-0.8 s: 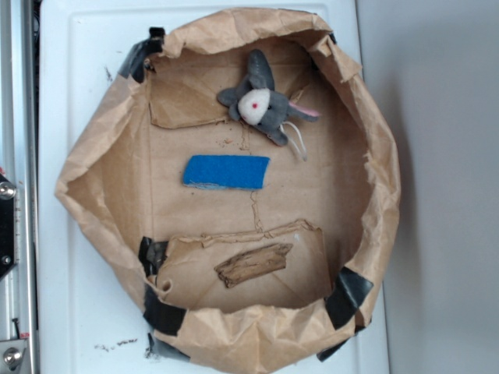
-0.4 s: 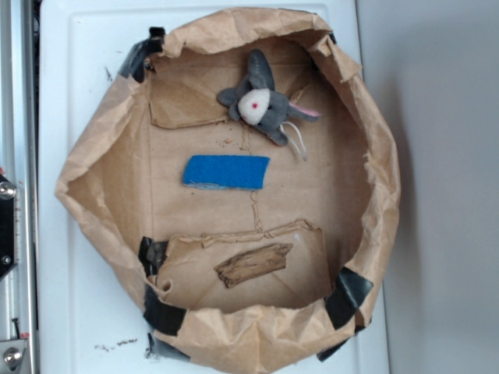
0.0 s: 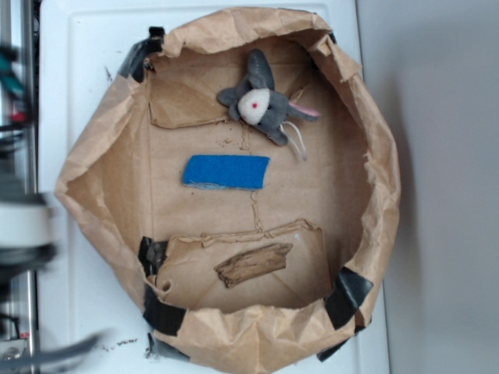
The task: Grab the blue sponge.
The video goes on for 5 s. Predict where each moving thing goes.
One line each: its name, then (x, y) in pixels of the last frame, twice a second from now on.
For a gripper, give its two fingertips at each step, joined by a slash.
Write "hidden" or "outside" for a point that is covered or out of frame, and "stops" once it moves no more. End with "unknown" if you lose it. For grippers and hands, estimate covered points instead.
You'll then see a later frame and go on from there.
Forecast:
black robot gripper: outside outside (207, 113)/(195, 199) (262, 100)/(250, 176) (264, 97)/(252, 170) (277, 105)/(265, 173) (286, 115)/(276, 177) (271, 121)/(260, 182) (243, 113)/(231, 178) (230, 112)/(223, 169) (231, 123)/(226, 167)

